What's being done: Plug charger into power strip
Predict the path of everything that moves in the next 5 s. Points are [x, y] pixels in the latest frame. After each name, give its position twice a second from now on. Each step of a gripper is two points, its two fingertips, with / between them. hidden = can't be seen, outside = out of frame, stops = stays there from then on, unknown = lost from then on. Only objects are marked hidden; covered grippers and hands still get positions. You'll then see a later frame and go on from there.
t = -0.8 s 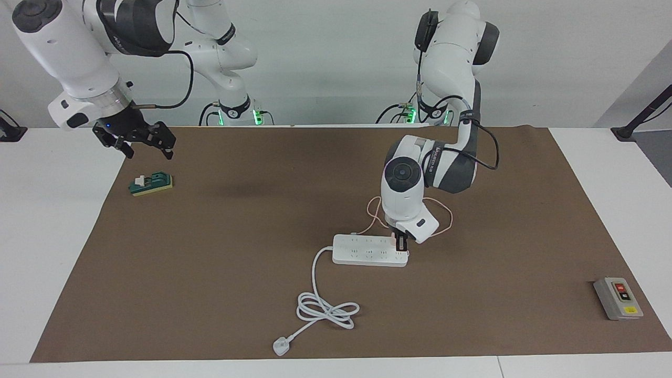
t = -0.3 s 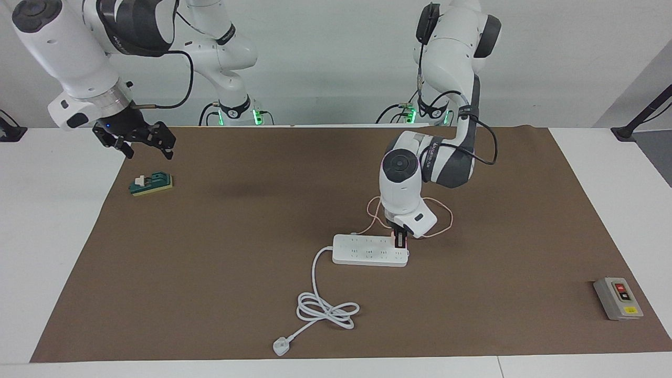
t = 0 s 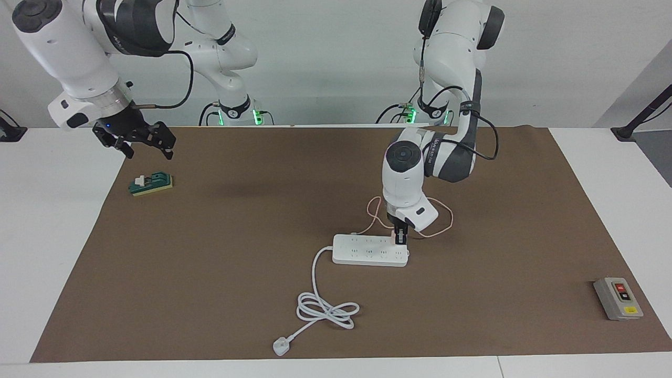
robot's left gripper: [401, 242]/[401, 233] [401, 241]/[401, 232] [401, 241]/[401, 232] [401, 242]/[401, 233] [401, 242]/[402, 233] [401, 242]/[402, 233] [405, 244]/[406, 231] [421, 232]/[423, 210] [451, 213]/[452, 190] [498, 184]/[511, 166] [538, 165]/[568, 155]

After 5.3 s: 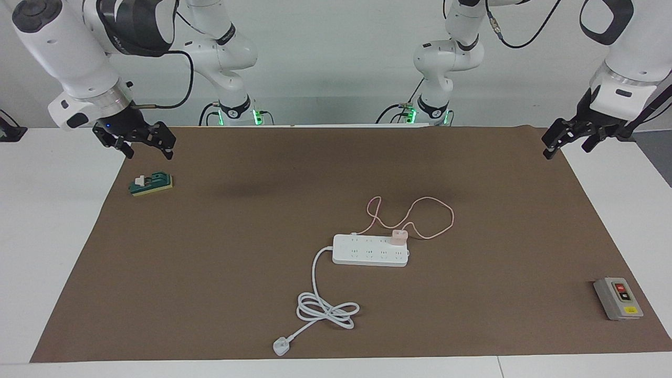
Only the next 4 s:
robot's left gripper: [549, 155]/[584, 149] [534, 155]/[569, 149] [530, 144]/[563, 138] [523, 143]/[556, 137] [522, 141]/[555, 135] [515, 141]/[548, 137] [512, 141]/[545, 137] [509, 140]/[543, 138] unknown

